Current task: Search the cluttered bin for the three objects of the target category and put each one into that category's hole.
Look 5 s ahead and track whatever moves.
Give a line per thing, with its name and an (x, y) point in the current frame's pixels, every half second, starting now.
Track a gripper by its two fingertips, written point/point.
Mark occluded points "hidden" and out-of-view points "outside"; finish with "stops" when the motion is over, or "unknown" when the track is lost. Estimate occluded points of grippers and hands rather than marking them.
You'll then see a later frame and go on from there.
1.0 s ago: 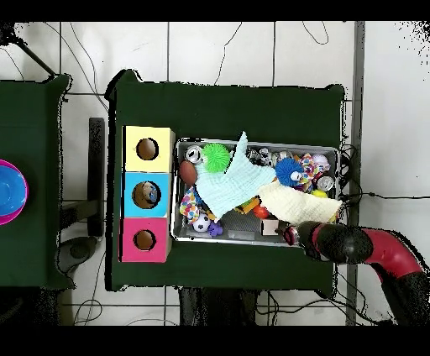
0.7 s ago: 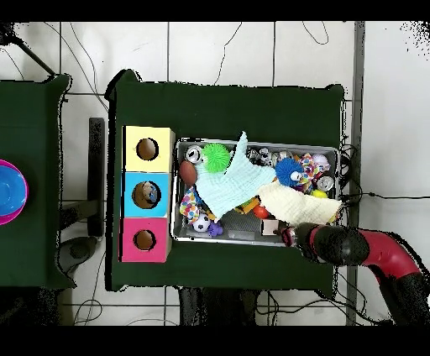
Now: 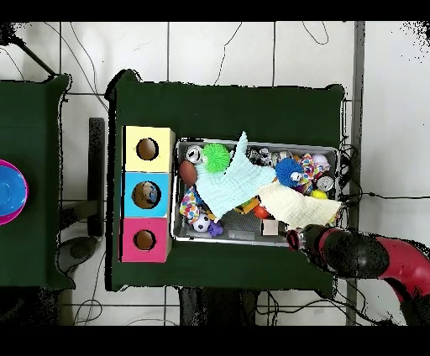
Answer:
gripper: (287, 231)/(298, 228) (290, 220)/(303, 217) (274, 209)/(287, 207) (278, 221)/(291, 220) (286, 227)/(299, 227) (289, 225)/(301, 225) (290, 220)/(303, 220) (291, 215)/(304, 216) (293, 212)/(306, 213) (294, 207)/(303, 207) (299, 205)/(299, 205)

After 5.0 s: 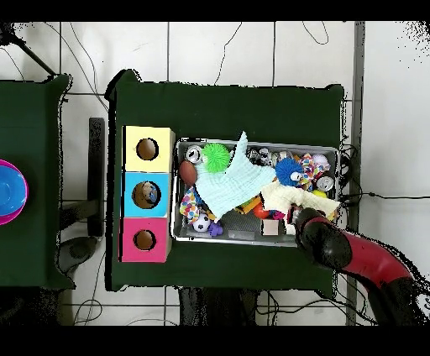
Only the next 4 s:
cream cloth: (299, 203) (300, 206) (301, 204) (288, 206) (267, 206) (251, 206) (246, 205) stops
gripper: (299, 205)/(299, 205) (304, 204)/(304, 204) (315, 210)/(315, 210) (304, 212)/(304, 212) (272, 210)/(272, 210) (250, 210)/(250, 210) (241, 211)/(251, 212) (268, 215)/(281, 219) (287, 221)/(300, 226)

